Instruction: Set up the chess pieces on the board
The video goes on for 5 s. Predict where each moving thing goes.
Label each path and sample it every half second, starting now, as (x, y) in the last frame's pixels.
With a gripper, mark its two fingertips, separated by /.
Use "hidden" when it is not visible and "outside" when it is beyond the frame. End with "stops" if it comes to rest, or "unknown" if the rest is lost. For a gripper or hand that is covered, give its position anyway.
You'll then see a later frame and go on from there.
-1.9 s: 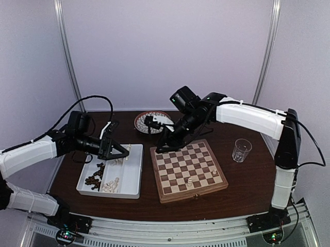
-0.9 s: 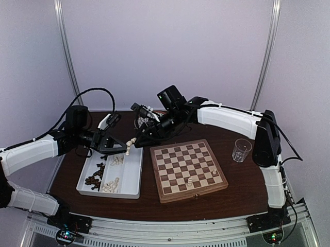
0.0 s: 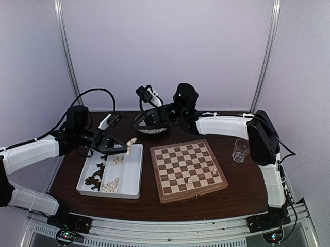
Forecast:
small white chess piece: (133, 140) (132, 139) (131, 138) (131, 137) (152, 128) (182, 146) (194, 154) (200, 160) (203, 171) (201, 182) (198, 183)
tall white chess piece: (128, 148) (128, 147) (128, 145) (128, 148) (125, 153) hidden hidden (111, 182) stops
robot's left gripper: (128, 150)/(127, 148) (128, 148)/(126, 146) (128, 147)/(126, 145) (128, 149)/(126, 147) (124, 155)/(126, 153) (108, 170)/(112, 170) (104, 176)/(109, 176) (103, 177)/(109, 178) (104, 174)/(112, 175) stops
robot's right gripper: (135, 126)/(132, 127) (137, 133)/(133, 134) (135, 137)/(133, 138) (135, 134)/(134, 135) (153, 126)/(153, 125) (186, 146)/(186, 144) (197, 153)/(197, 151) (198, 156)/(198, 154) (213, 175)/(213, 173) (204, 183)/(204, 181) (197, 182)/(197, 180)

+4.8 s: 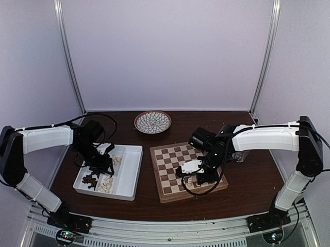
tall white chess piece: (110, 181) (110, 181) (110, 181) (110, 181) (110, 181) (110, 182) hidden hidden hidden (112, 179) (125, 170)
white chess piece: (109, 187) (109, 187) (109, 187) (109, 187) (109, 187) (109, 187) (109, 187) (109, 187) (109, 187) hidden (132, 154)
robot's left gripper: (105, 173)/(114, 174) (106, 173)/(114, 174) (106, 173)/(114, 174) (106, 173)/(114, 174) (107, 170)/(115, 171) (105, 174)/(113, 176) (103, 178)/(111, 181) (108, 182)/(112, 183) (106, 185)/(111, 187) (107, 183)/(110, 184) (124, 164)/(126, 165)
robot's right gripper: (199, 183)/(198, 181) (197, 183)/(196, 181) (197, 184)/(197, 181) (198, 185)/(197, 179) (212, 160)/(212, 151) (221, 176)/(221, 168) (218, 177)/(218, 170) (218, 178)/(218, 171) (218, 178)/(218, 171) (218, 178)/(218, 171) (203, 152)/(202, 145)

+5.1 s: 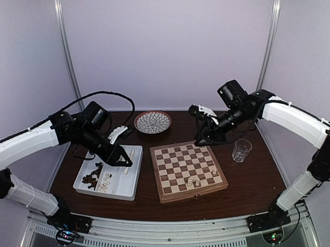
tall white chess piece: (127, 169) (141, 168) (151, 167) (151, 166) (147, 167) (141, 169) (136, 170) stops
white chess piece: (132, 154) (147, 152) (157, 151) (157, 151) (168, 156) (182, 161) (195, 166) (203, 171) (210, 177) stops
robot's left gripper: (129, 163)/(131, 165) (150, 164)/(151, 166) (155, 160)/(156, 162) (156, 159)/(157, 161) (155, 159)/(157, 161) (145, 168)/(146, 169) (138, 165)/(140, 166) stops
robot's right gripper: (196, 146)/(195, 139) (168, 144)/(168, 141) (160, 142)/(159, 142) (158, 147)/(157, 147) (159, 147)/(158, 147) (172, 146)/(172, 145) (197, 166)/(197, 164) (212, 176)/(212, 174) (210, 176)/(210, 174) (210, 179)/(210, 177) (209, 179)/(209, 177)

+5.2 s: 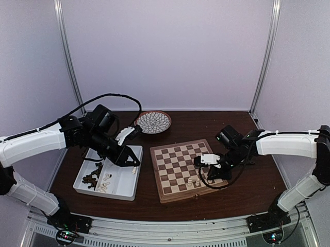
robot's right gripper: (209, 178)/(209, 176) (209, 178)/(209, 176) (208, 178)/(209, 176) (208, 179)/(209, 175) (209, 179)/(209, 175) (209, 179)/(209, 177) (205, 182)/(205, 180) (203, 182)/(203, 179) (203, 182)/(203, 177) (199, 164)/(199, 158) (198, 179)/(197, 172)

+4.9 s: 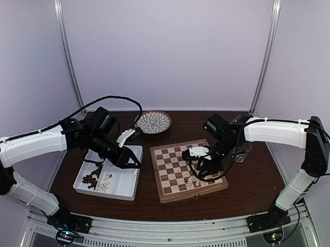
small white chess piece: (197, 182) (197, 182) (197, 182) (197, 182) (198, 179) (188, 175) (180, 179) (179, 183) stops
robot's right gripper: (199, 177)/(197, 170) (199, 181)/(197, 175) (198, 183)/(197, 179) (198, 182)/(197, 178) (198, 181)/(198, 179) (191, 162)/(190, 160) (179, 178)/(179, 176) (180, 181)/(179, 179) (181, 184)/(180, 182) stops

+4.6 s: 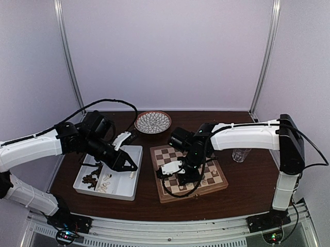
tall white chess piece: (132, 173) (134, 169) (137, 165) (139, 158) (143, 138) (146, 124) (146, 122) (146, 121) (151, 125) (174, 143) hidden
robot's left gripper: (134, 167)/(136, 169) (134, 168)/(136, 169) (134, 168)/(136, 169) (140, 152)/(143, 153) (141, 126)/(143, 125) (142, 121)/(143, 118) (143, 121)/(144, 118) (143, 120)/(144, 117) (142, 122)/(144, 116) (101, 117)/(113, 109) (91, 122)/(106, 123)
robot's right gripper: (181, 185)/(180, 183) (181, 185)/(180, 182) (183, 186)/(181, 181) (183, 166)/(182, 160) (169, 138)/(172, 128) (151, 135)/(157, 123) (145, 127)/(149, 122) (146, 127)/(150, 122) (148, 125)/(150, 122) (183, 139)/(183, 136) (211, 168)/(209, 165)

